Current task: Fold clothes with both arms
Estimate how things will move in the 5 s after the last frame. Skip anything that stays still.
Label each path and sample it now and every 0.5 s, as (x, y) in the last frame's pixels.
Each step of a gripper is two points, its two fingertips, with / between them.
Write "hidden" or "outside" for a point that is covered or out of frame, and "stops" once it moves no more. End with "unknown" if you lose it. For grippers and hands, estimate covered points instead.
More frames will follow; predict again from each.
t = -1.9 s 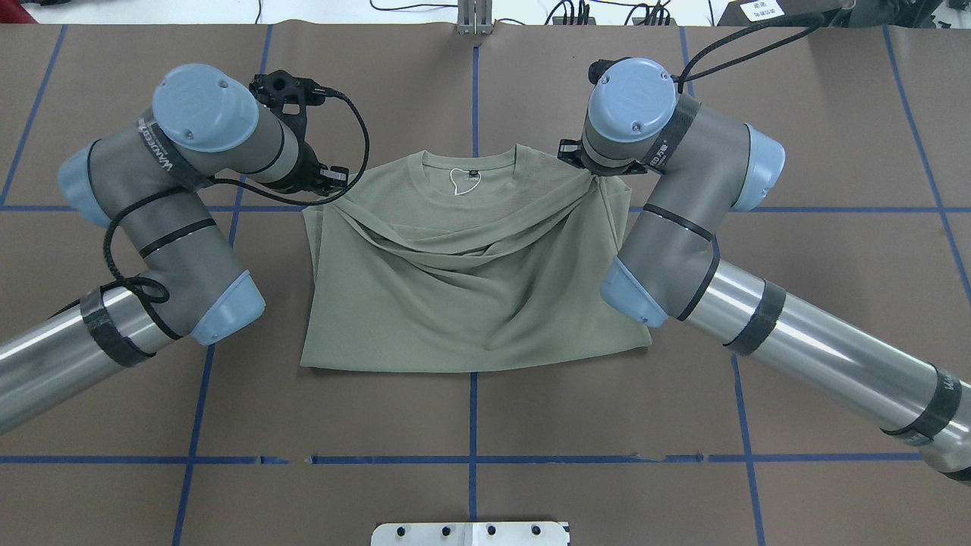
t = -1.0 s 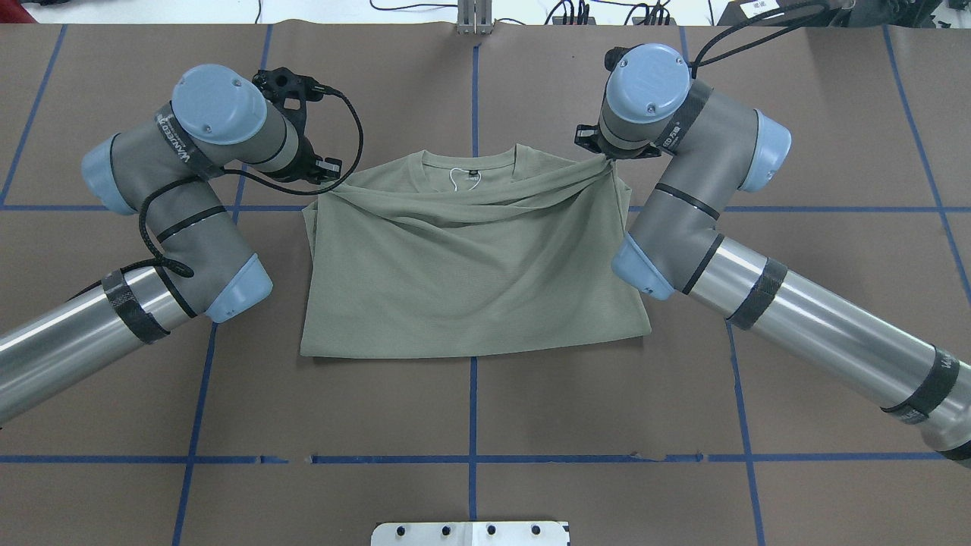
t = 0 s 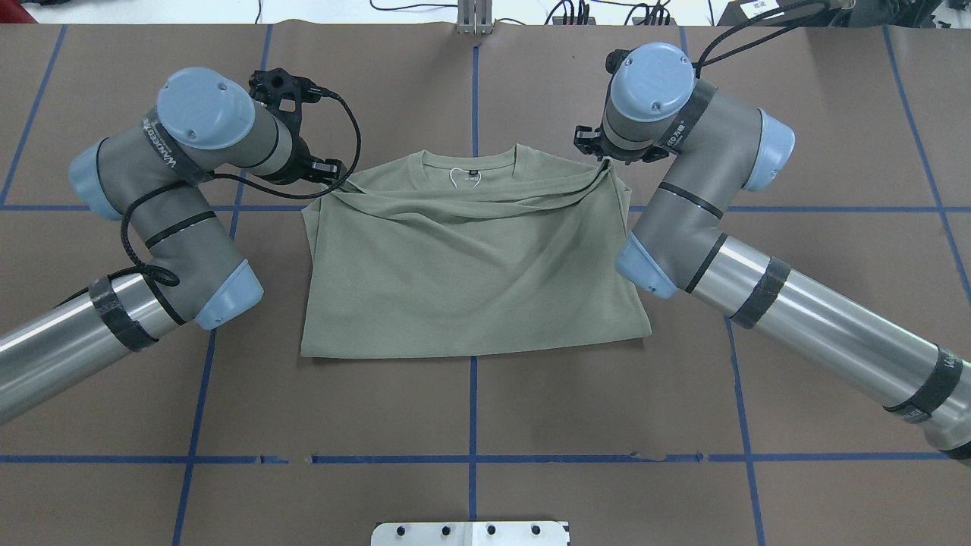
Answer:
olive green T-shirt: (473, 259) (473, 259) (473, 259) (473, 259) (473, 259) (473, 259) (461, 257) (428, 244) (397, 216) (385, 199) (379, 194)
robot's left gripper: (299, 176)/(335, 182) (268, 217)/(321, 228) (273, 298)/(323, 307) (294, 329)/(328, 334) (303, 337)/(329, 341) (315, 345)/(325, 347) (299, 336)/(299, 336) (233, 226)/(234, 226) (255, 117)/(256, 118) (261, 71)/(264, 73) (228, 77)/(266, 93)
robot's right gripper: (601, 156)/(624, 159) (587, 157)/(641, 160) (589, 157)/(643, 161) (590, 158)/(644, 162) (591, 158)/(645, 162) (591, 159)/(646, 163) (593, 159)/(647, 164) (590, 159)/(644, 163) (586, 158)/(641, 162) (573, 165)/(628, 168) (511, 167)/(562, 174)

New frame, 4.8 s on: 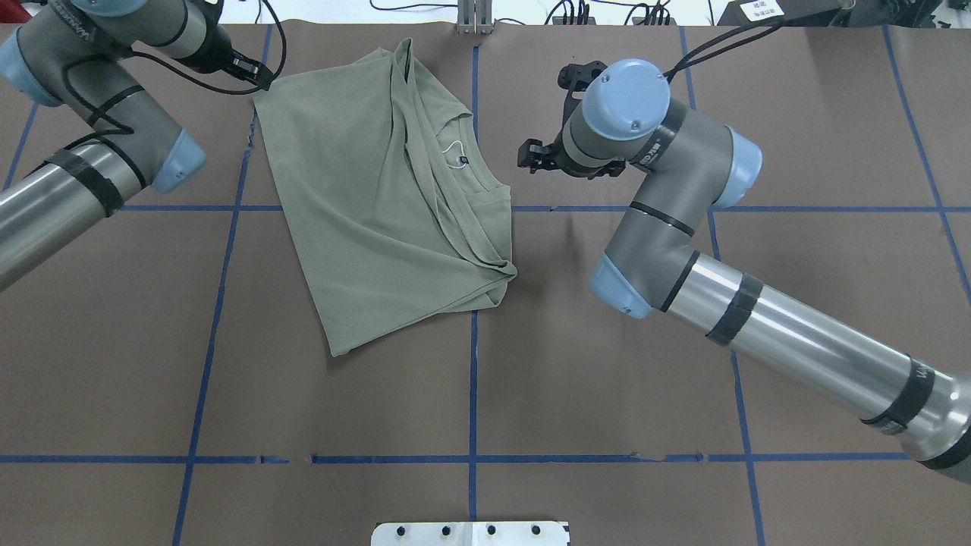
olive green T-shirt: (379, 194) (379, 194) (379, 194) (379, 194) (379, 194) (397, 204) (447, 232) (463, 241) stops
robot's left gripper: (240, 73)/(268, 85) (219, 85)/(265, 103) (223, 94)/(268, 111) (223, 95)/(267, 112) (223, 95)/(267, 112) (225, 97)/(269, 115) stops
robot's right gripper: (532, 168)/(585, 173) (494, 180)/(530, 185) (490, 200)/(519, 203) (494, 204)/(515, 206) (506, 206)/(506, 206) (528, 218)/(528, 218) (570, 274)/(570, 274) (577, 295)/(584, 296) (511, 273)/(554, 275) (485, 277)/(524, 276) (493, 288)/(520, 287)

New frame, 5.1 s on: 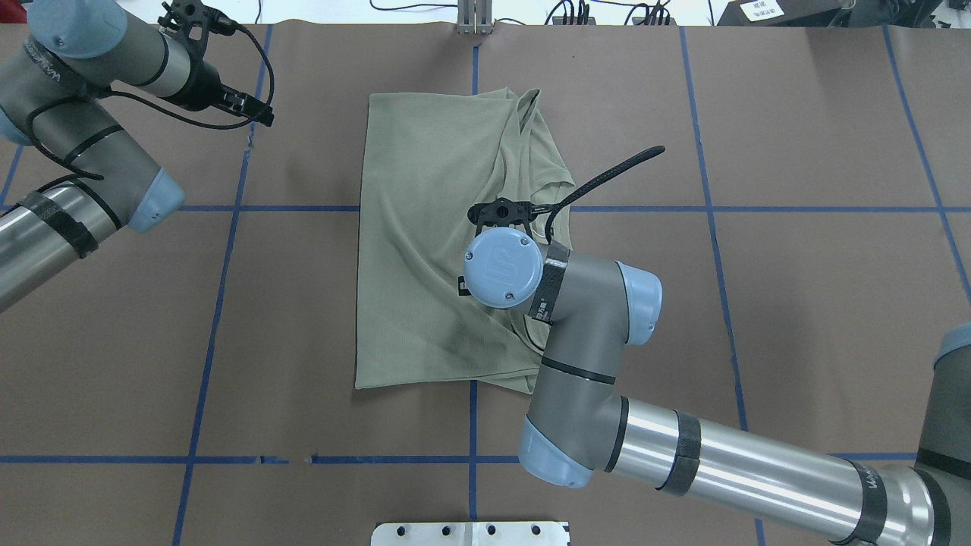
robot's left gripper: (227, 104)/(272, 121) (227, 105)/(272, 121) (227, 105)/(272, 121) (228, 104)/(273, 120) (234, 102)/(279, 116) (275, 179)/(322, 182) (319, 297)/(368, 288) (345, 359)/(393, 348) (355, 373)/(395, 363) (360, 381)/(400, 372) (371, 381)/(396, 375)
robot's right gripper: (496, 289)/(518, 288) (510, 287)/(510, 287) (546, 277)/(546, 277) (566, 284)/(568, 284) (539, 260)/(577, 259) (541, 267)/(596, 274) (547, 300)/(600, 318) (545, 304)/(597, 322) stops

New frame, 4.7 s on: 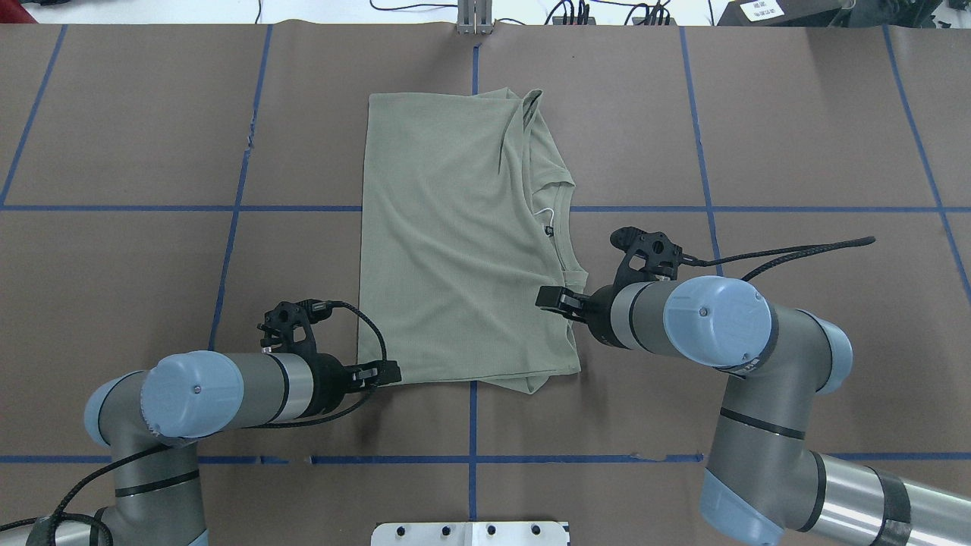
olive green T-shirt: (464, 241) (464, 241) (464, 241) (464, 241) (464, 241) (464, 241) (464, 241) (464, 242) (469, 286) (468, 298) (469, 271)
robot's left gripper: (363, 382)/(400, 373) (379, 381)/(391, 378) (386, 381)/(388, 381) (387, 382)/(389, 381) (388, 381)/(390, 381) (388, 382)/(390, 381) (388, 381)/(390, 381) (391, 382)/(393, 382) (386, 410)/(389, 409) (379, 383)/(382, 383) (382, 262)/(385, 262)
robot's right gripper: (545, 304)/(597, 322) (543, 311)/(594, 332) (530, 320)/(579, 352) (527, 339)/(573, 373) (529, 340)/(573, 372) (524, 340)/(566, 371) (523, 344)/(547, 364) (524, 345)/(528, 348) (543, 367)/(547, 371) (542, 347)/(546, 350) (517, 271)/(521, 274)

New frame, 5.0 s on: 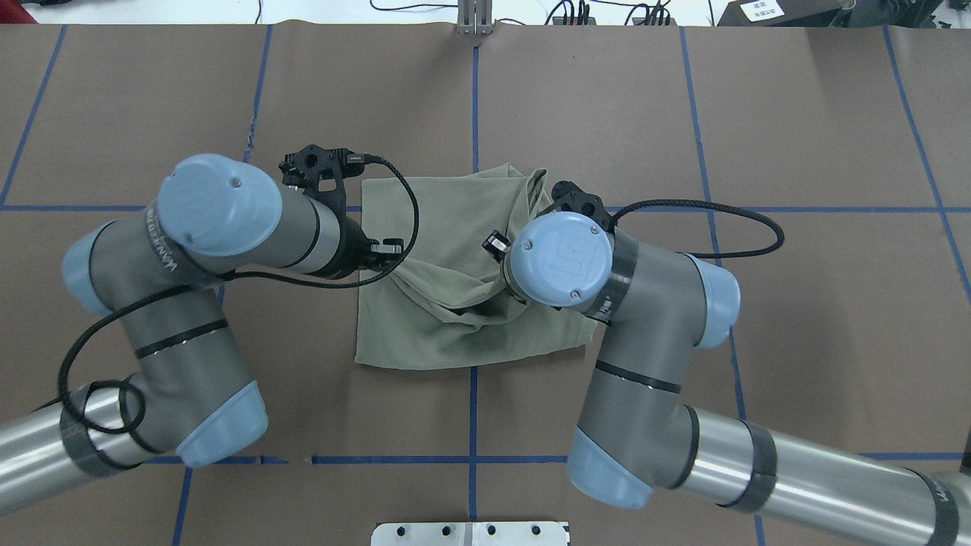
olive green T-shirt: (469, 271) (464, 260) (459, 248) (458, 246) (458, 246) (458, 246) (458, 246) (471, 234) (497, 210) stops
robot's left gripper: (382, 265)/(384, 264) (370, 190)/(372, 190) (362, 178)/(364, 178) (365, 179)/(374, 179) (327, 166)/(375, 175) (317, 166)/(367, 175) (317, 166)/(367, 175) (317, 166)/(367, 175) (318, 166)/(368, 174) (341, 170)/(392, 170) (357, 161)/(408, 158)
robot's right gripper: (517, 273)/(521, 276) (509, 222)/(513, 225) (512, 213)/(516, 216) (511, 204)/(519, 210) (476, 195)/(520, 216) (460, 235)/(513, 250) (471, 245)/(526, 254) (517, 194)/(567, 205) (572, 109)/(620, 126) (566, 102)/(618, 115) (574, 116)/(627, 126)

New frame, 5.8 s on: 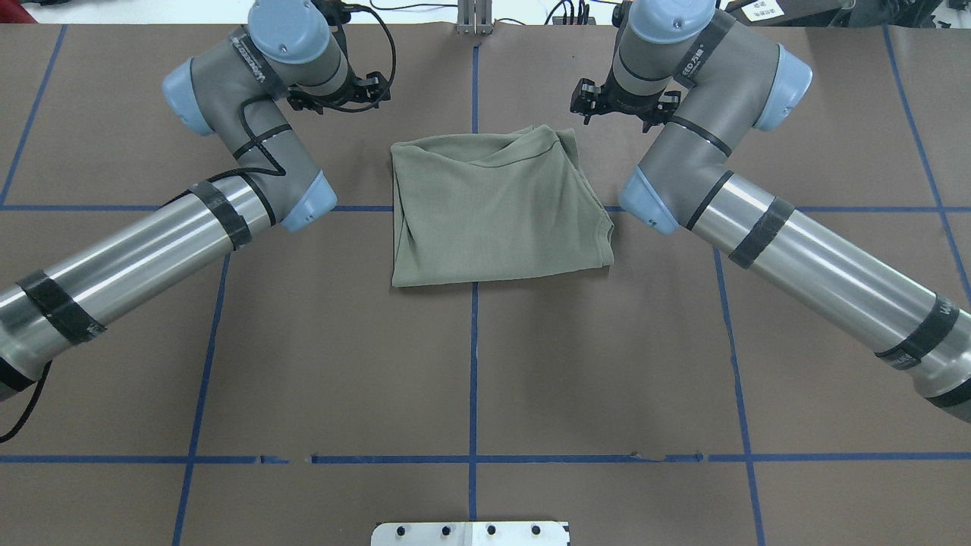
robot's left gripper: (324, 109)/(375, 104) (232, 92)/(285, 99) outside/(55, 96) outside outside outside outside outside outside outside outside
robot's right gripper: (590, 119)/(644, 126) (683, 83)/(741, 80) (937, 91)/outside outside outside outside outside outside outside outside outside

